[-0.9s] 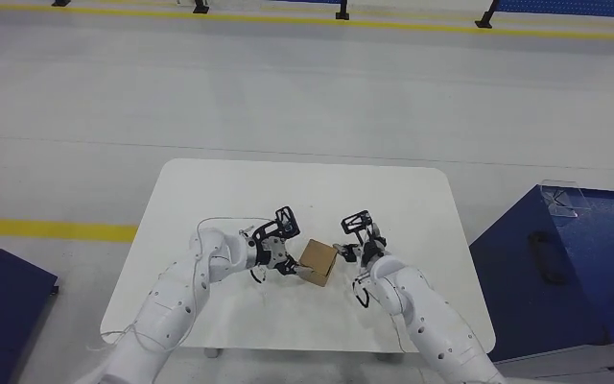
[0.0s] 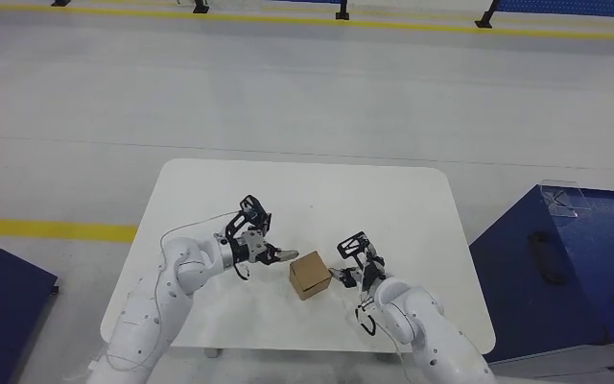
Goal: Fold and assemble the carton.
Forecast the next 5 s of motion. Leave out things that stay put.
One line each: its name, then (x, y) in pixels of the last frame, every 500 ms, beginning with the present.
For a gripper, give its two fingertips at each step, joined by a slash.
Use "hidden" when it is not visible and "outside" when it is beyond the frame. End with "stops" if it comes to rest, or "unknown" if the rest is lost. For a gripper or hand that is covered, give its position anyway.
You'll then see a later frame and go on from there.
brown cardboard carton: (310, 275) (310, 275) (310, 275) (311, 271) (313, 267) (316, 259) (315, 275) (305, 263) stops
robot's left gripper: (274, 220)/(299, 257) (286, 252)/(305, 306) (288, 250)/(307, 301) (295, 250)/(313, 294) (302, 254)/(315, 289) (301, 241)/(312, 268) (300, 265)/(315, 263) (275, 218)/(293, 222) (321, 246)/(329, 267) (330, 259)/(331, 259) (331, 258)/(331, 258)
robot's right gripper: (327, 274)/(369, 249) (331, 264)/(373, 245) (329, 265)/(372, 245) (330, 265)/(373, 246) (330, 265)/(373, 246) (342, 249)/(387, 236) (358, 247)/(402, 237) stops

